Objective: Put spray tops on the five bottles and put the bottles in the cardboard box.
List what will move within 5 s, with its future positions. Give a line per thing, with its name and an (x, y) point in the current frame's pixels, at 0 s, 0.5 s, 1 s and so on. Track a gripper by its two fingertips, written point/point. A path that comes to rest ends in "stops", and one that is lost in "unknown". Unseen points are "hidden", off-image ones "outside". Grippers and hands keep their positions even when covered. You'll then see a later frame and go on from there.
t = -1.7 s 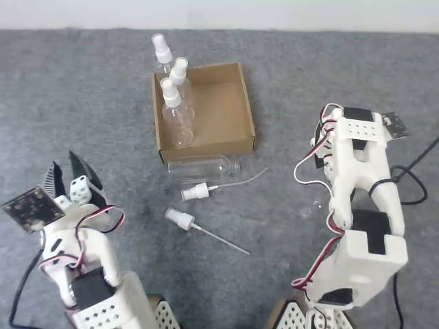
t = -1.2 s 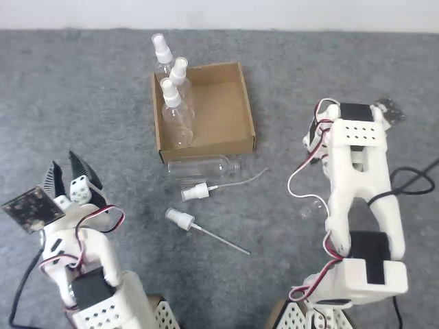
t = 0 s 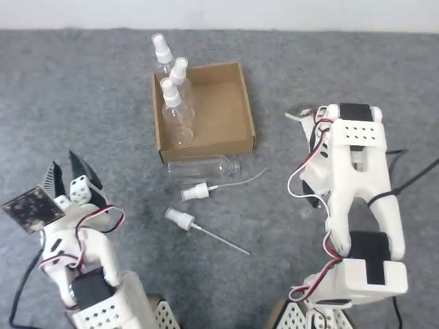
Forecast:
clear plastic bottle: (333, 204) (333, 204) (333, 204) (333, 204) (333, 204) (331, 207) (323, 209) (316, 211) (316, 211) (316, 211) hidden
right gripper: (331, 193)/(350, 174) (334, 203)/(346, 175) (334, 211)/(343, 180) (333, 220)/(339, 188) (333, 221)/(338, 189) (322, 222)/(332, 191) (314, 223)/(325, 194) (306, 223)/(319, 195) (307, 223)/(320, 196) (304, 222)/(318, 195) (290, 214)/(309, 189)

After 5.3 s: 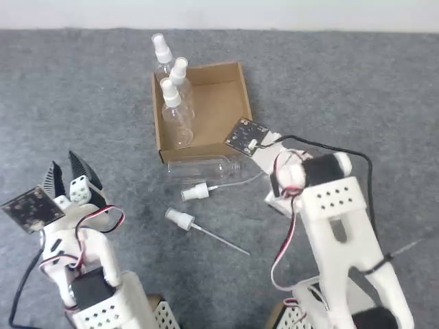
clear plastic bottle: hidden (265, 195) (258, 187) (270, 180) (286, 175) (294, 172) stops
left gripper: (54, 161)/(70, 151) (54, 161)/(70, 151) (54, 161)/(70, 151) (63, 159)/(80, 150) (74, 158)/(93, 150) (85, 163)/(108, 157) (107, 166)/(131, 165) (129, 179)/(152, 178) (148, 195)/(169, 192) (155, 209)/(174, 202) (157, 214)/(176, 204)
right gripper: (282, 209)/(303, 186) (251, 201)/(275, 178) (237, 191)/(265, 171) (250, 180)/(281, 166) (267, 169)/(301, 161) (274, 164)/(307, 157) stops

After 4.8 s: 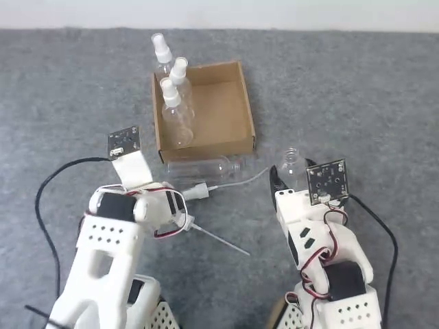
white spray top with straight tube: (198, 228) (198, 229) (196, 232) (186, 241) (182, 235) (177, 224) (176, 226) (175, 230) (175, 234) stops
left gripper: (154, 211)/(173, 202) (162, 218)/(179, 206) (167, 221)/(181, 210) (168, 218)/(179, 212) (163, 212)/(175, 206) (154, 206)/(165, 198) (151, 210)/(161, 202) (152, 213)/(163, 206) (155, 214)/(166, 208) (157, 216)/(169, 211) (158, 214)/(170, 209)

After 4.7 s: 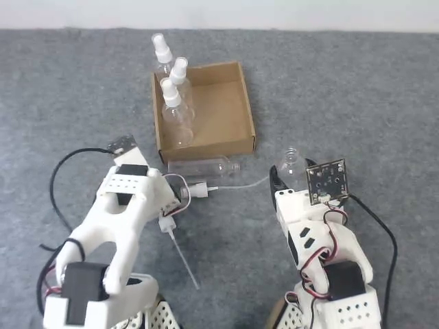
clear plastic bottle: (294, 173) (294, 173) (294, 173) (291, 174) (280, 178) (268, 182) (262, 185) (259, 186) (257, 183) (257, 182) (251, 187)
white spray top with straight tube: (174, 239) (174, 234) (174, 229) (172, 219) (163, 191) (154, 163) (152, 147) (155, 138) (175, 135) (179, 132) (180, 133)
left gripper: (158, 217)/(171, 212) (158, 212)/(170, 207) (157, 208)/(169, 203) (154, 199)/(166, 193) (142, 172)/(154, 164) (130, 146)/(141, 136) (123, 130)/(136, 118) (119, 121)/(135, 108) (141, 118)/(159, 107) (145, 116)/(164, 105) (146, 117)/(164, 105)
right gripper: (273, 165)/(307, 159) (273, 165)/(307, 159) (273, 165)/(307, 159) (271, 167)/(304, 160) (259, 174)/(290, 163) (247, 181)/(276, 167) (241, 185)/(269, 168) (238, 187)/(265, 169) (235, 183)/(263, 165) (235, 182)/(262, 164) (229, 187)/(254, 166)

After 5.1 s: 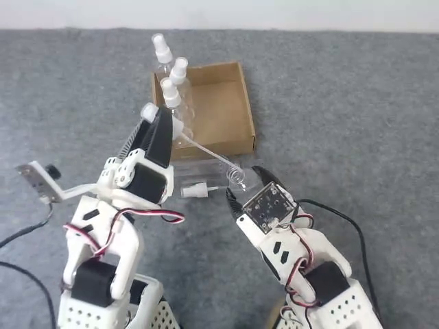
white spray top with straight tube: (180, 133) (177, 136) (173, 139) (194, 151) (216, 161) (230, 170) (236, 174) (238, 175) (242, 182) stops
left gripper: (146, 117)/(164, 106) (143, 119)/(161, 108) (140, 122)/(157, 110) (165, 132)/(181, 122) (188, 140)/(204, 132) (209, 153)/(226, 147) (218, 160)/(236, 156) (221, 161)/(238, 159) (225, 172)/(245, 169) (227, 174)/(248, 175) (227, 174)/(252, 181)

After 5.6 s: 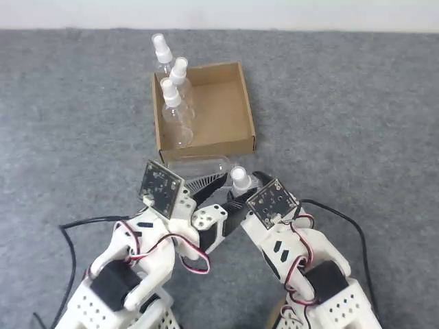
clear plastic bottle: (252, 193) (252, 192) (258, 189) (259, 181) (259, 172) (258, 149) (254, 119) (240, 100) (225, 81) (222, 76) (222, 75)
white spray top with straight tube: (245, 184) (245, 183) (253, 178) (255, 171) (255, 165) (260, 150) (262, 128) (242, 96) (223, 63) (220, 55) (221, 54)
left gripper: (227, 173)/(257, 188) (206, 168)/(237, 177) (165, 156)/(197, 158) (146, 148)/(168, 148) (133, 142)/(143, 141) (128, 139)/(133, 138) (125, 139)/(130, 138) (110, 137)/(115, 137) (96, 136)/(100, 135) stops
right gripper: (229, 192)/(253, 172) (229, 191)/(254, 171) (237, 185)/(263, 166) (237, 176)/(265, 158) (235, 167)/(264, 148) (233, 147)/(266, 127) (230, 120)/(266, 99) (217, 96)/(250, 80) (204, 71)/(234, 60) (202, 65)/(232, 56) (204, 63)/(234, 56)

